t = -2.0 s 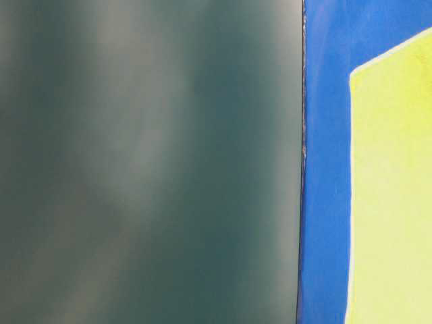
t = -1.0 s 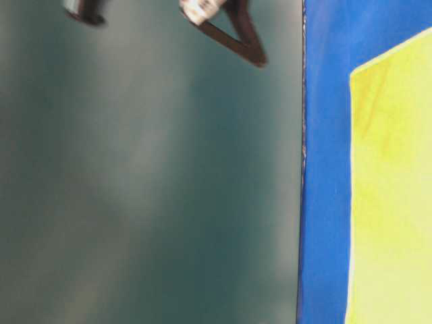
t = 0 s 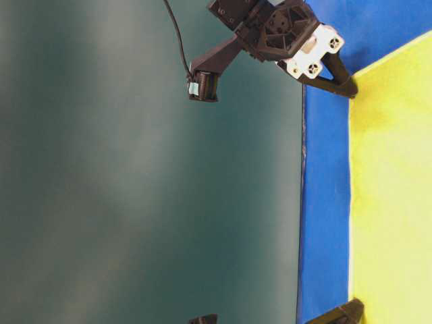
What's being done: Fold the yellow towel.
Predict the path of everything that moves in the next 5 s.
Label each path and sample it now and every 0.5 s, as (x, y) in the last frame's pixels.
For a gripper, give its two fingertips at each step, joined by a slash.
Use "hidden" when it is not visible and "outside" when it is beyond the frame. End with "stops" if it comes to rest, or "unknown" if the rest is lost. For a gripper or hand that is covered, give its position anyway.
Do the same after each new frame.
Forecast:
yellow towel: (395, 189) (391, 188) (382, 187) (399, 177) (418, 165) (421, 162) (421, 162) (421, 162) (421, 163) (416, 167) (390, 171)
right gripper: (355, 95)/(353, 97) (345, 92)/(343, 93) (324, 92)/(322, 94) (347, 81)/(345, 83) (418, 45)/(416, 49) (431, 28)/(431, 32) (419, 26)/(413, 32) (378, 53)/(360, 61) (422, 49)/(404, 53) (417, 48)/(414, 51) (360, 46)/(357, 49)
left gripper: (362, 303)/(358, 300) (355, 309)/(352, 305) (333, 310)/(329, 306) outside outside outside outside outside outside outside outside

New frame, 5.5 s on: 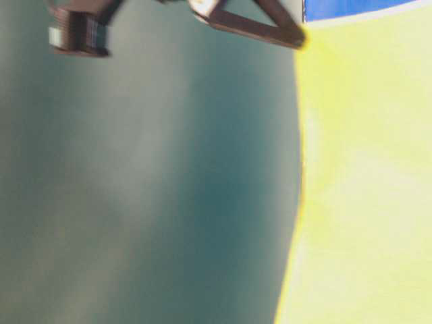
yellow towel: (365, 176) (339, 183) (311, 202) (328, 129) (329, 68) (339, 24) (379, 66) (382, 104) (384, 109) (385, 114) (389, 129)
right gripper: (304, 44)/(301, 47) (262, 55)/(259, 57) (221, 103)/(219, 105) (210, 145)/(208, 147) outside outside (274, 101)/(272, 103) (285, 143)/(282, 145) (286, 147)/(283, 150) (267, 127)/(264, 129) (217, 51)/(213, 53)
left gripper: outside outside (260, 265)/(253, 259) (255, 139)/(246, 132) outside outside (422, 54)/(416, 49) (431, 132)/(430, 127) (431, 146)/(418, 136) (390, 212)/(345, 198) (217, 291)/(202, 282)

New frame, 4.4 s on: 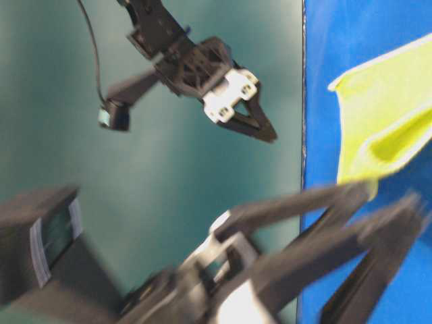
yellow towel: (385, 111) (389, 127) (390, 133) (390, 133) (390, 133) (390, 133) (390, 133) (378, 136) (370, 138) (379, 137) (406, 130)
right gripper: (275, 139)/(272, 141) (225, 64)/(221, 66) (217, 3)/(210, 5) (211, 10)/(206, 12) (273, 72)/(269, 75) (348, 91)/(344, 94) (355, 91)/(352, 93) (330, 93)/(328, 95) (311, 95)/(309, 97) (335, 84)/(332, 87) (399, 59)/(395, 63)
left gripper: (419, 199)/(369, 184) (246, 278)/(225, 268) (190, 323)/(184, 322) (188, 313)/(181, 309) (263, 221)/(257, 217) (331, 184)/(325, 180) (348, 177)/(345, 175) (326, 182)/(323, 179) (311, 187)/(308, 185) (339, 198)/(335, 195) (415, 212)/(409, 206)

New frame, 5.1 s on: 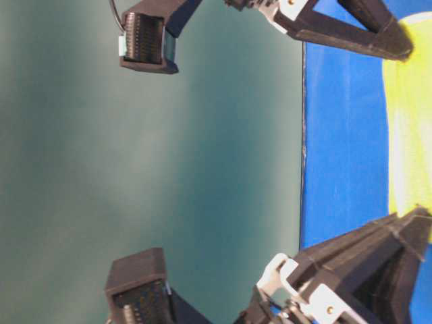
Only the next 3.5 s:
right gripper: (411, 54)/(407, 59) (431, 58)/(431, 63) (431, 54)/(431, 59) (316, 25)/(307, 41) (234, 0)/(225, 4) outside outside outside
left gripper: (429, 214)/(423, 209) (431, 222)/(431, 217) (431, 251)/(431, 239) (324, 309)/(307, 280) outside outside outside outside

